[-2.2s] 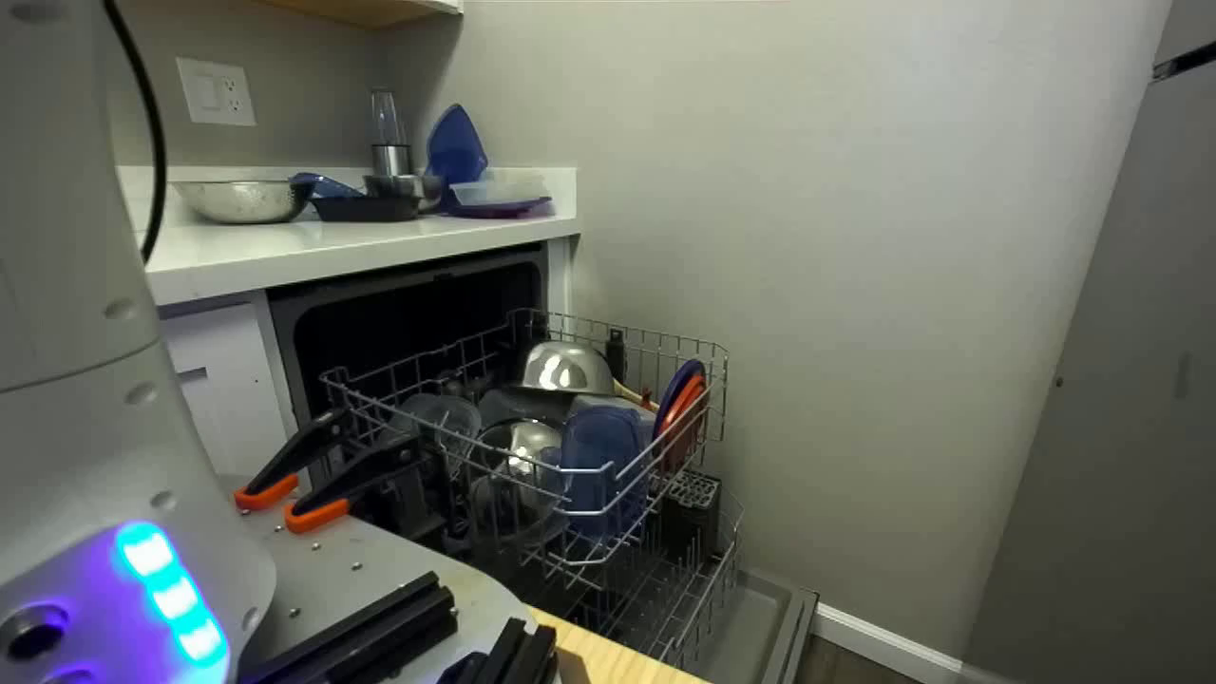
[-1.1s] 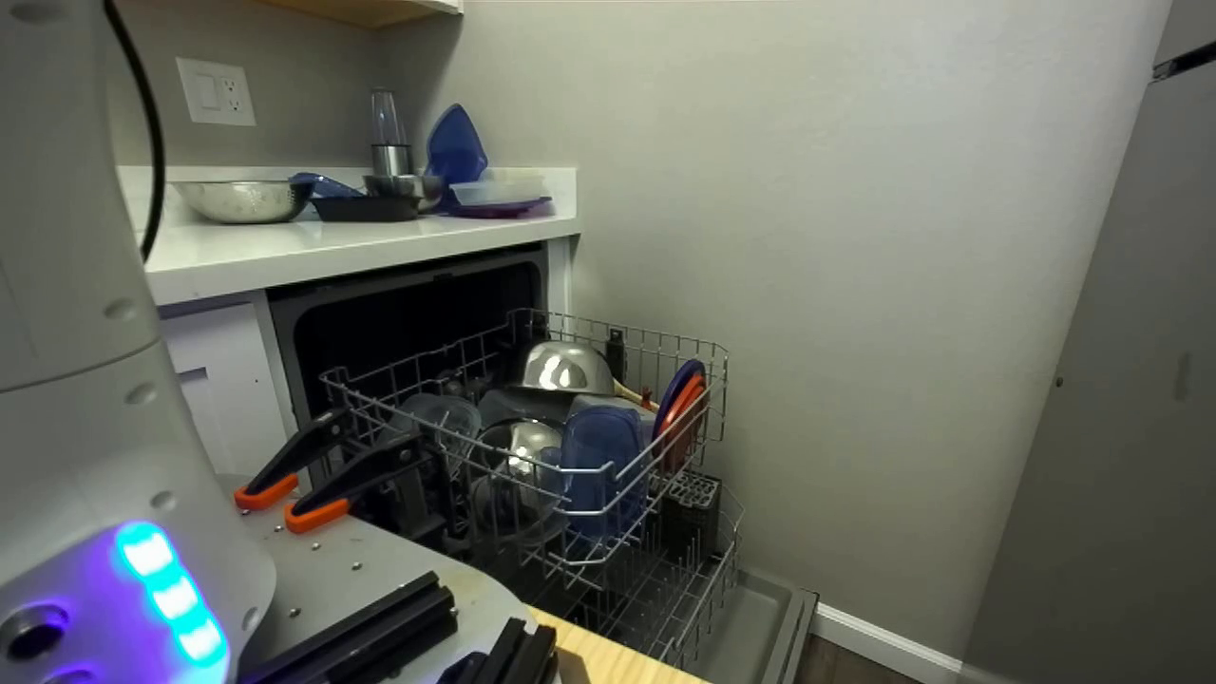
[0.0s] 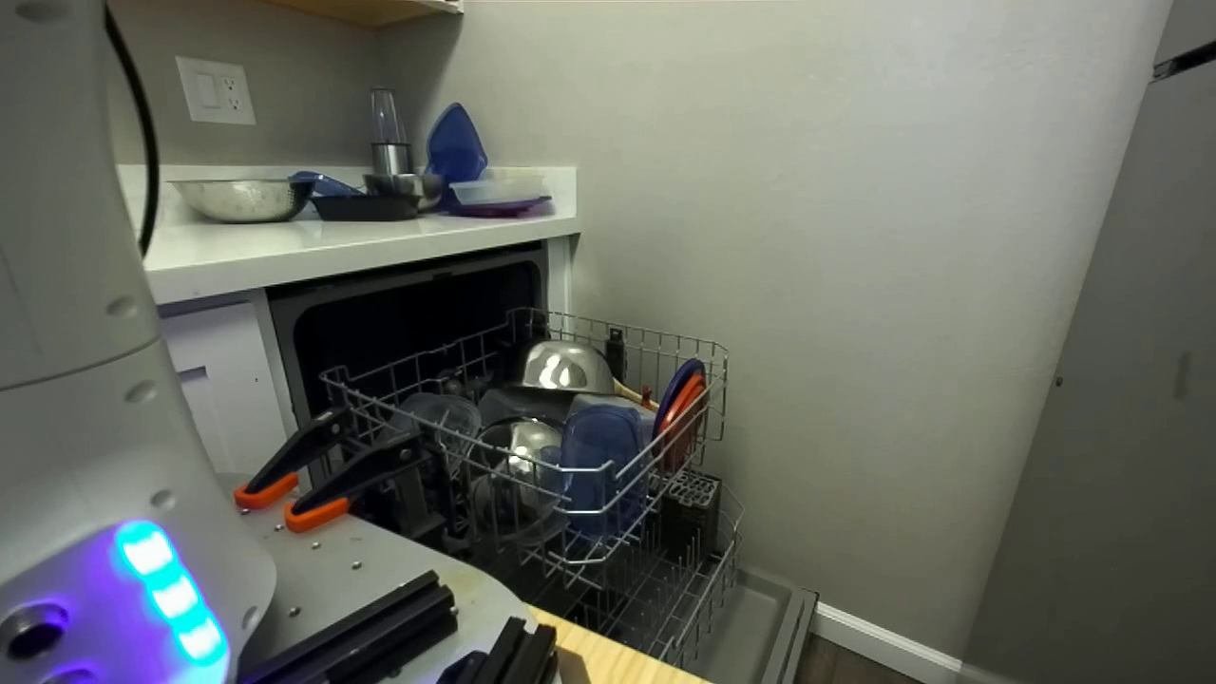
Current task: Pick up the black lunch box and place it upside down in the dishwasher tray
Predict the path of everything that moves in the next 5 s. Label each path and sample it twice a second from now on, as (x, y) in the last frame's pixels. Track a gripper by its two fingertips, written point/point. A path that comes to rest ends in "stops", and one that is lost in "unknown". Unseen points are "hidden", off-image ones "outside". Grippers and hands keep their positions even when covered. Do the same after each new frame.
gripper: outside/(456, 5) (446, 45)/(380, 58) (423, 72)/(362, 82) (414, 76)/(356, 83) (414, 76)/(357, 83) (427, 87)/(379, 96) (425, 114)/(396, 125) (394, 137)/(379, 149) (386, 143)/(375, 155) (387, 147)/(375, 160) (374, 185)/(362, 198)

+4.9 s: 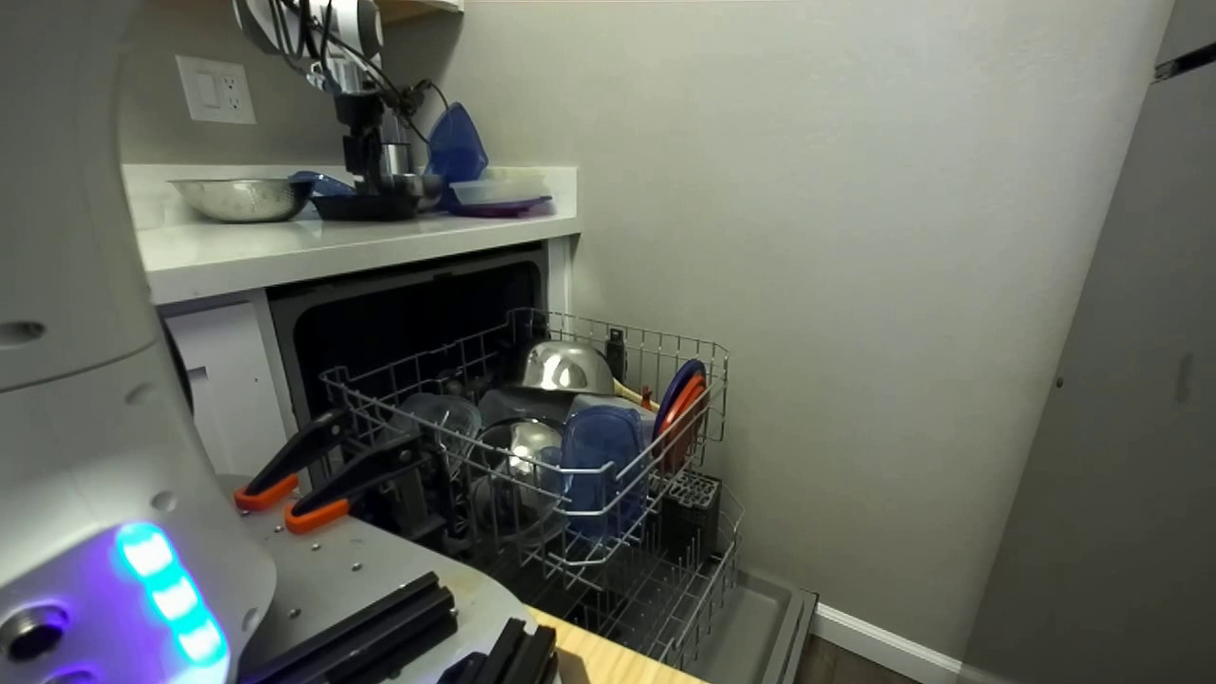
black lunch box: (367, 207) (367, 207) (367, 207) (365, 207) (371, 200) (384, 185) (405, 165) (430, 141) (454, 167) (476, 195) (497, 216)
gripper: (376, 181)/(364, 194) (372, 187)/(361, 203) (377, 197)/(366, 214) (377, 209)/(371, 219) (383, 206)/(383, 208) (410, 180)/(409, 181) (426, 152)/(425, 152) (454, 106)/(452, 105) (476, 135)/(474, 134) (500, 155)/(498, 152) (530, 158)/(529, 156)

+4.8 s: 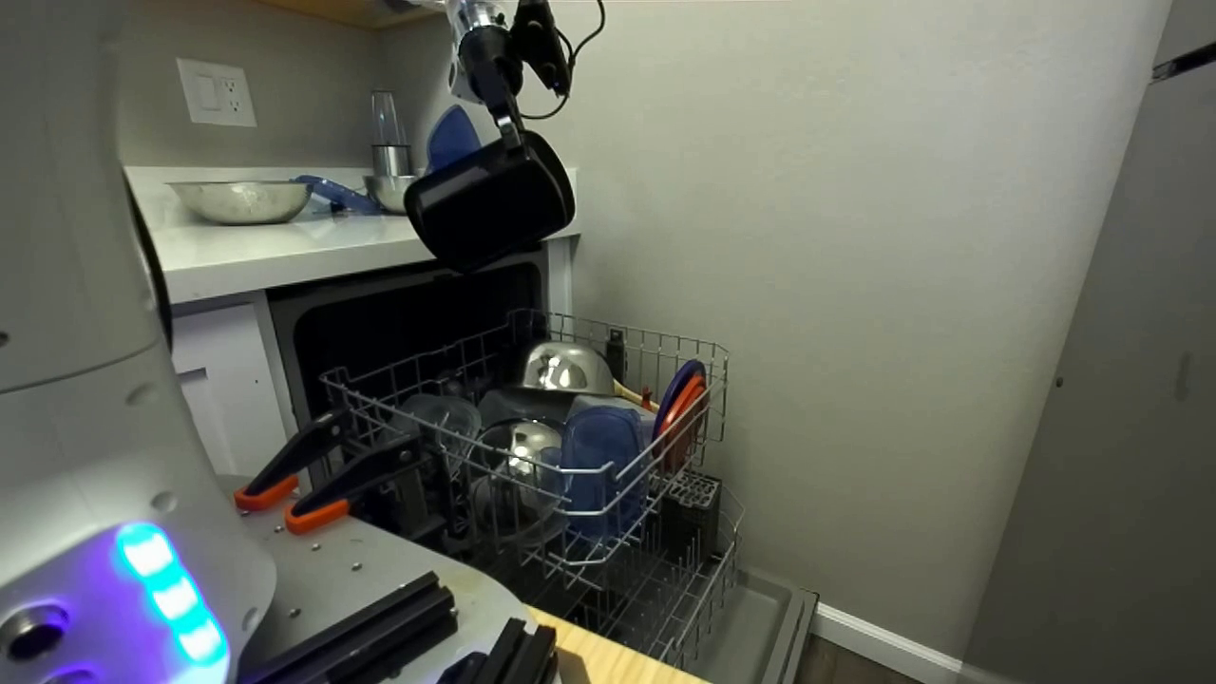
black lunch box: (488, 201) (510, 239) (512, 255) (502, 264) (483, 270) (464, 275) (454, 290) (453, 300) (457, 304) stops
gripper: (518, 152)/(516, 149) (547, 195)/(546, 193) (549, 220)/(548, 218) (549, 220)/(548, 218) (526, 234)/(525, 232) (492, 249)/(491, 246) (475, 266)/(474, 264) (469, 286)/(468, 284) stops

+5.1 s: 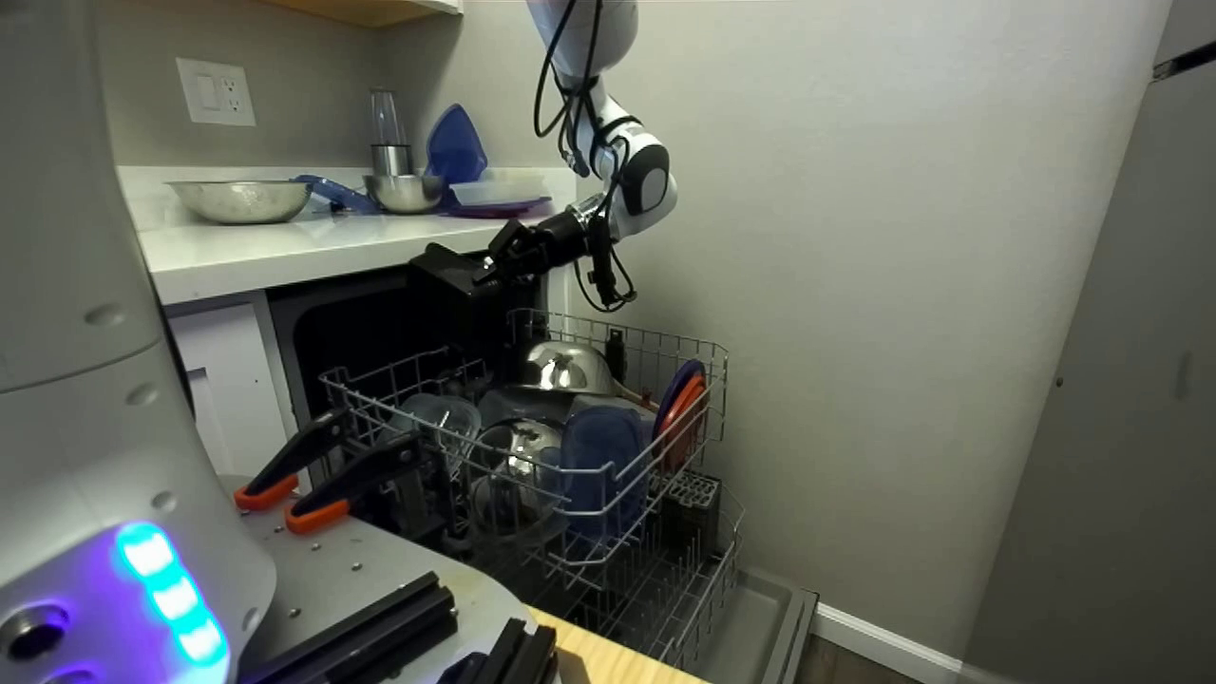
black lunch box: (464, 304) (480, 318) (484, 324) (483, 325) (473, 322) (462, 321) (463, 328) (446, 329) (438, 340) (447, 359) (461, 362)
gripper: (475, 285)/(473, 282) (488, 289)/(487, 286) (498, 297)/(497, 294) (495, 296)/(493, 293) (478, 289)/(477, 286) (471, 284)/(470, 280) (472, 286)/(472, 282) (455, 283)/(455, 279) (445, 297)/(444, 294) (460, 315)/(459, 312) (481, 318)/(479, 310)

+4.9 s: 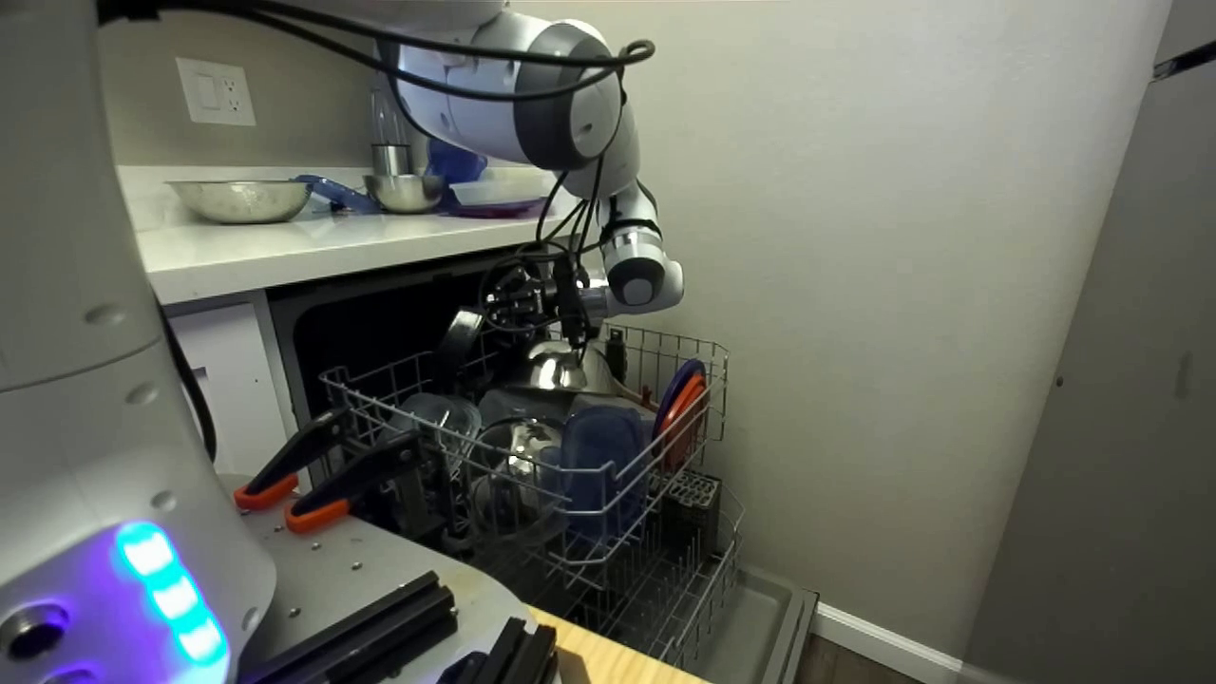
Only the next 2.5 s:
black lunch box: (456, 359) (475, 370) (486, 376) stops
gripper: (475, 315)/(474, 311) (496, 331)/(491, 305) (524, 337)/(514, 293) (566, 317)/(553, 272) (569, 306)/(553, 262) (564, 294)/(544, 250)

